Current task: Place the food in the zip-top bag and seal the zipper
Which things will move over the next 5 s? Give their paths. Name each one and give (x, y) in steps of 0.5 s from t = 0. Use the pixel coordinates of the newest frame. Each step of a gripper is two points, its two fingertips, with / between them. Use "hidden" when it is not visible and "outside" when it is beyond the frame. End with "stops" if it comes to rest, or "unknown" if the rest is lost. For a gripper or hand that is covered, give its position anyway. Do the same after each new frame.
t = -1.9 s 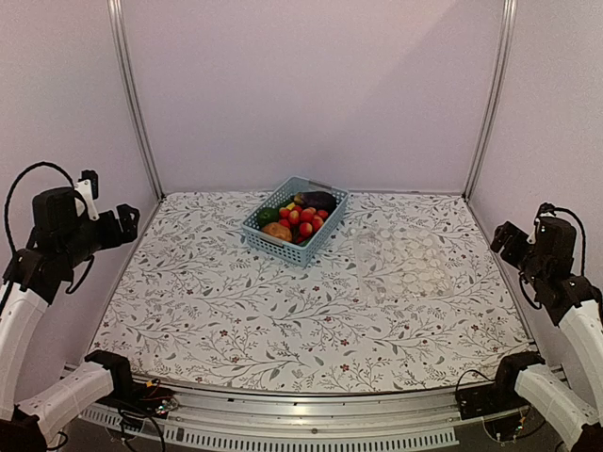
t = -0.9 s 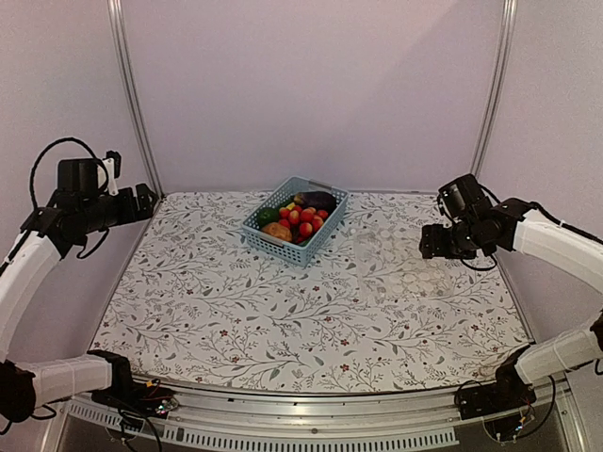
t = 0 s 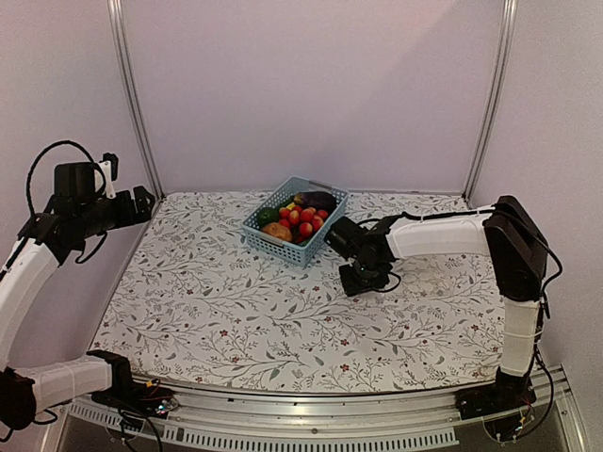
clear dotted zip-top bag: (401, 264) (401, 264) (401, 264) (401, 264) (402, 269) (373, 302) (330, 305) (312, 305) (305, 305) (301, 304) (296, 302)
robot's left gripper: (120, 208)/(154, 200) (120, 207)/(154, 199) (120, 207)/(154, 199) (121, 208)/(155, 200) (131, 209)/(163, 203) (163, 230)/(188, 222) (205, 273)/(224, 257) (227, 285)/(243, 268) (239, 288)/(251, 276) (245, 282)/(252, 275) (249, 279)/(249, 279)
robot's right gripper: (351, 288)/(367, 285) (354, 291)/(366, 289) (358, 290)/(367, 289) (361, 291)/(361, 291) (362, 294)/(362, 294) (326, 319)/(326, 319) (284, 327)/(284, 327) (270, 327)/(270, 327) (263, 329)/(263, 329) (262, 332)/(262, 332) (260, 333)/(260, 333)

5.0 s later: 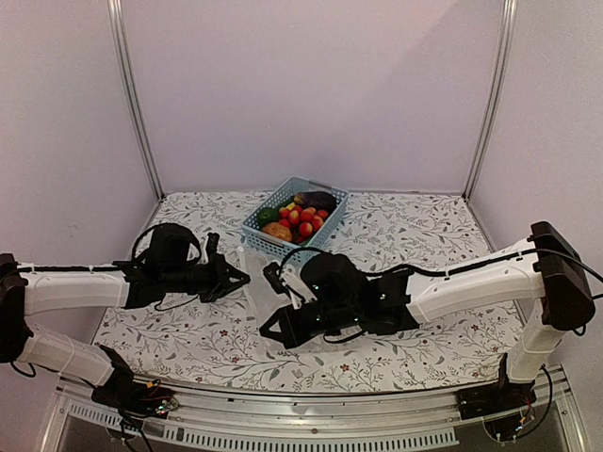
clear dotted zip-top bag: (297, 302) (279, 294) (270, 297) (281, 327) (281, 333) (283, 336) (288, 335) (292, 332) stops
robot's left gripper: (248, 279)/(249, 279) (243, 259)/(243, 259) (258, 259)/(258, 259) (265, 292)/(265, 292) (266, 311)/(266, 311) (266, 313)/(266, 313) (276, 292)/(267, 316) (294, 252)/(292, 276) (304, 261)/(303, 273) (305, 268)/(305, 271) (305, 270)/(305, 271)
robot's right gripper: (261, 334)/(261, 334) (268, 325)/(286, 316) (314, 268)/(343, 253) (331, 278)/(352, 258) (311, 283)/(321, 264) (306, 287)/(309, 280) (308, 283)/(308, 283) stops

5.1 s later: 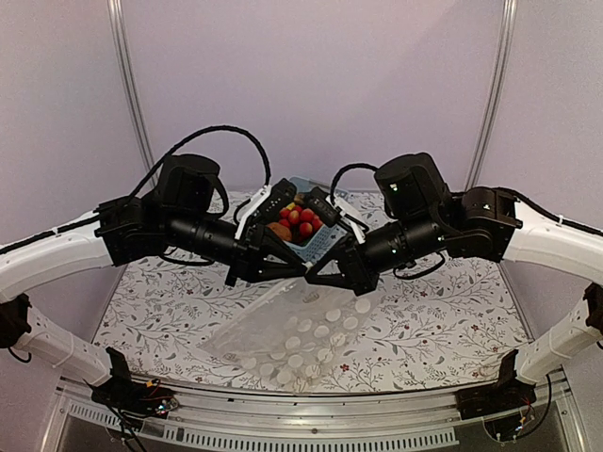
clear dotted zip-top bag: (293, 330) (296, 328) (297, 328) (298, 326) (300, 322) (300, 316) (300, 306) (301, 301) (308, 294) (314, 288) (321, 282)
robot's left gripper: (305, 269)/(305, 271) (304, 267)/(304, 269) (303, 268)/(303, 270) (301, 268)/(301, 270) (297, 268)/(297, 270) (294, 266)/(295, 268) (291, 267)/(292, 269) stops
robot's right gripper: (308, 277)/(308, 277) (310, 274)/(310, 274) (311, 272)/(311, 272) (314, 270)/(314, 270) (320, 260)/(320, 260) (326, 251)/(326, 251) (334, 243)/(334, 243) (341, 238)/(341, 238) (350, 228)/(350, 228) (357, 223)/(357, 223) (368, 215)/(368, 215)

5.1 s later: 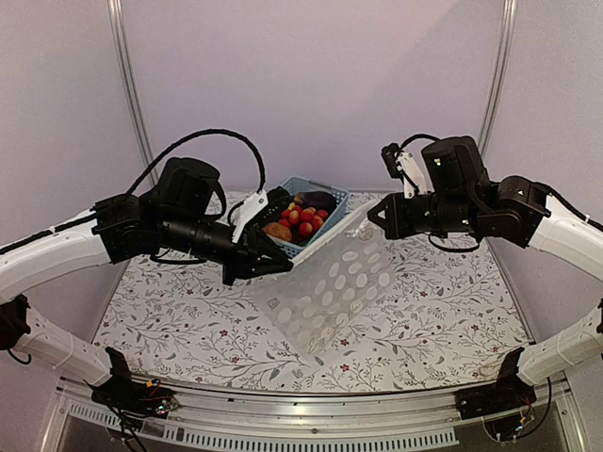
clear dotted zip-top bag: (323, 281) (330, 276) (337, 272) (344, 269) (342, 270) (330, 268) (313, 257) stops
robot's left gripper: (289, 263)/(290, 265) (289, 263)/(289, 265) (287, 265)/(288, 267) (283, 268)/(284, 270) (282, 268)/(283, 270) (277, 256)/(278, 257) (281, 264)/(282, 266) stops
robot's right gripper: (370, 214)/(370, 214) (377, 213)/(377, 213) (385, 209)/(385, 209) (392, 208)/(392, 208) (392, 208)/(392, 208) (368, 218)/(396, 220) (332, 227)/(361, 234) (319, 219)/(343, 228) (310, 222)/(330, 229) (315, 225)/(321, 227) (317, 226)/(317, 226)

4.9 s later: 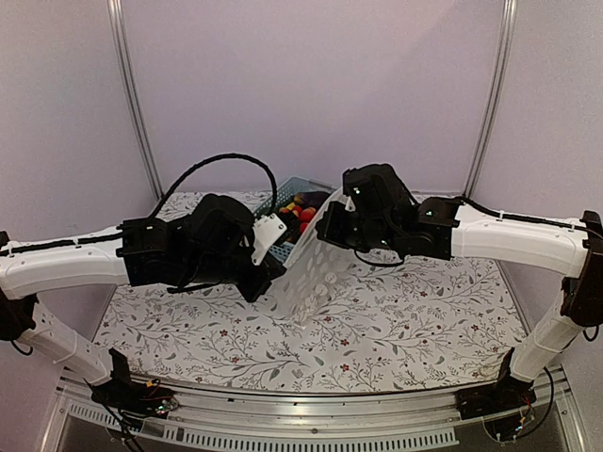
clear dotted zip-top bag: (314, 259) (314, 254) (300, 254) (300, 253) (301, 244) (293, 237) (284, 231) (260, 225) (234, 232) (226, 239) (220, 233)
robot's left gripper: (281, 268)/(282, 270) (273, 256)/(299, 285) (281, 241)/(295, 249) (282, 242)/(290, 246) (283, 243)/(284, 244) (265, 239)/(265, 239) (247, 229)/(247, 229) (238, 212)/(238, 212) (212, 223)/(212, 223) (202, 233)/(202, 233) (202, 235)/(202, 235)
robot's right gripper: (318, 226)/(318, 226) (312, 231)/(312, 231) (295, 238)/(295, 238) (293, 240)/(293, 240) (290, 233)/(290, 233) (307, 229)/(307, 229) (321, 230)/(321, 230) (307, 231)/(307, 231) (275, 237)/(275, 237) (289, 237)/(310, 237) (311, 231)/(333, 233)

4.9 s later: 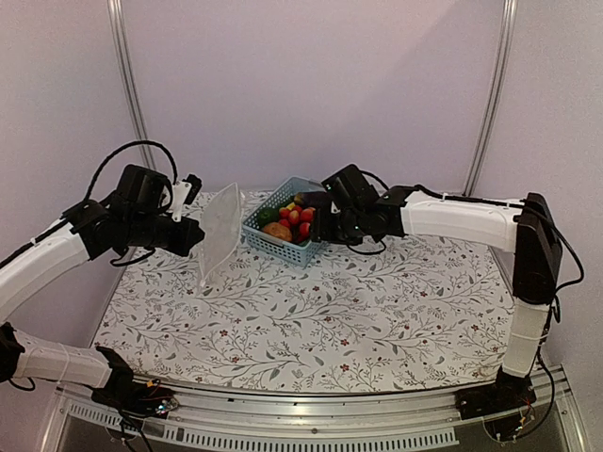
blue basket of produce: (296, 221) (296, 221) (296, 222) (297, 227) (326, 238) (356, 248) (364, 250) stops
robot's right gripper: (311, 228)/(333, 230) (309, 235)/(329, 239) (309, 237)/(324, 242) (323, 235)/(325, 236) (353, 241)/(354, 241) (395, 254)/(396, 254) (408, 257)/(416, 256) (404, 245)/(422, 241) (367, 258)/(387, 254) (343, 262)/(362, 259) (340, 266)/(359, 262)

